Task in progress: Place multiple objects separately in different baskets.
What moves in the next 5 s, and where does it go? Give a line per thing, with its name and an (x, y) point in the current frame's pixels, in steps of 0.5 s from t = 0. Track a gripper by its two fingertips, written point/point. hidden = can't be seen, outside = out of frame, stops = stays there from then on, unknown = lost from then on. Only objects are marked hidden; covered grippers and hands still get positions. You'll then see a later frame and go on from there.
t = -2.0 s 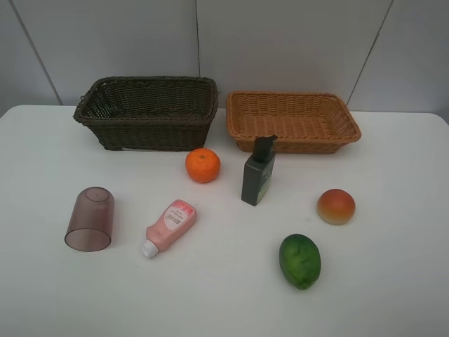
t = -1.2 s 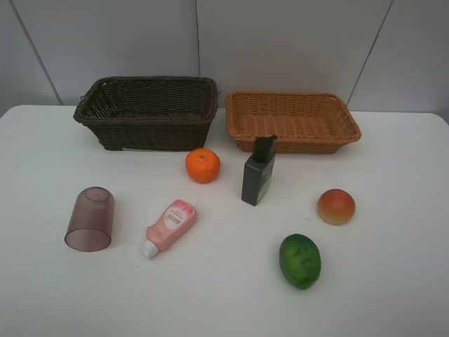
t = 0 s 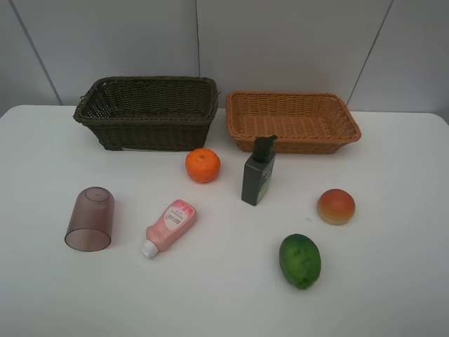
round orange-brown bun: (336, 206) (336, 206) (336, 206) (336, 206) (336, 206) (337, 207) (339, 208) (341, 195) (338, 145) (310, 99) (302, 108)
right gripper: outside (413, 150)/(448, 161) (378, 154)/(429, 167) (335, 170)/(388, 183) (313, 185)/(365, 202) (312, 207)/(357, 222) (318, 214)/(352, 224) (320, 202)/(355, 210) (320, 157)/(354, 157) (293, 109)/(324, 110) (281, 117)/(319, 118)

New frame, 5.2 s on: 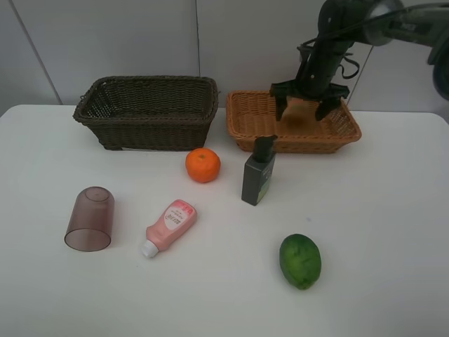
black pump bottle: (259, 173) (259, 173) (259, 173) (259, 173) (259, 173) (261, 174) (262, 174) (260, 144) (230, 85) (194, 67) (180, 83)
right gripper: (278, 120)/(318, 120) (254, 93)/(302, 102) (240, 102)/(293, 114) (238, 130)/(293, 144) (239, 150)/(290, 163) (245, 159)/(282, 168) (252, 168)/(275, 172) (249, 135)/(273, 137) (220, 76)/(243, 75) (186, 64)/(206, 67) (172, 83)/(191, 86)

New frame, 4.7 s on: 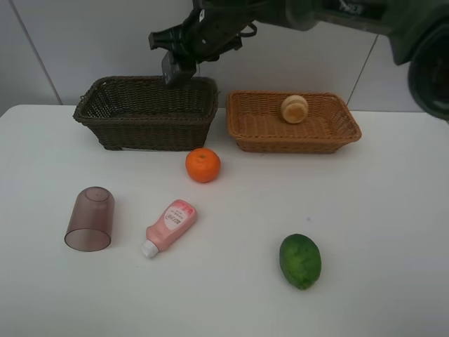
black pump bottle: (180, 66) (180, 96) (181, 107) stops
green mango: (300, 261) (300, 261) (300, 261) (300, 261) (300, 261) (300, 261) (300, 261) (300, 261) (300, 261) (301, 251) (301, 234)
right gripper: (172, 66)/(191, 71) (172, 96)/(191, 99) (166, 88)/(207, 86) (191, 90)/(236, 94) (242, 159)/(293, 144) (274, 207)/(330, 198) (277, 238)/(334, 234) (273, 251)/(331, 248) (270, 256)/(328, 253) (272, 251)/(326, 247) (274, 236)/(324, 230)

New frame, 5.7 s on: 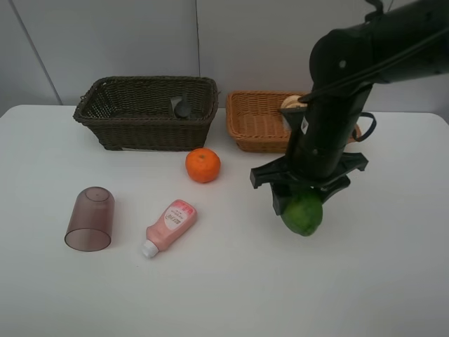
green mango: (302, 209) (284, 134) (274, 96) (271, 98) (270, 111) (268, 116) stops
right gripper: (278, 214)/(321, 205) (263, 137)/(302, 128) (257, 96)/(291, 92) (257, 98)/(287, 95) (254, 106)/(292, 104) (257, 106)/(301, 101) (240, 114)/(282, 103) (215, 134)/(254, 117) (199, 155)/(234, 134) (192, 172)/(224, 148) (191, 182)/(220, 157)

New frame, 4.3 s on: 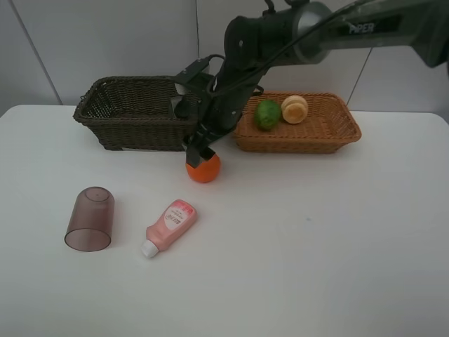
green mango: (267, 115) (267, 115) (267, 115) (267, 115) (267, 115) (267, 115) (267, 115) (267, 115) (260, 111) (255, 107) (255, 107)
orange: (203, 165) (203, 165) (203, 165) (202, 166) (208, 158) (244, 126) (293, 100) (301, 108) (273, 119) (252, 125) (252, 125)
right gripper: (193, 166)/(225, 143) (192, 181)/(221, 155) (191, 185)/(218, 158) (193, 182)/(213, 159) (196, 172)/(221, 151) (226, 136)/(263, 122) (275, 107)/(312, 103) (284, 113)/(319, 112) (283, 112)/(322, 111) (283, 109)/(327, 108) outside

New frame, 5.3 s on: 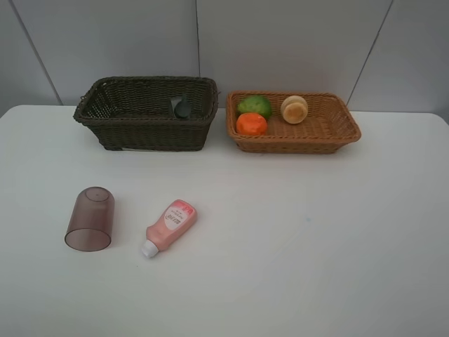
left gripper: outside outside outside outside outside outside outside (26, 184)/(80, 182) (49, 199)/(102, 194) (60, 207)/(111, 200) (63, 210)/(113, 201)

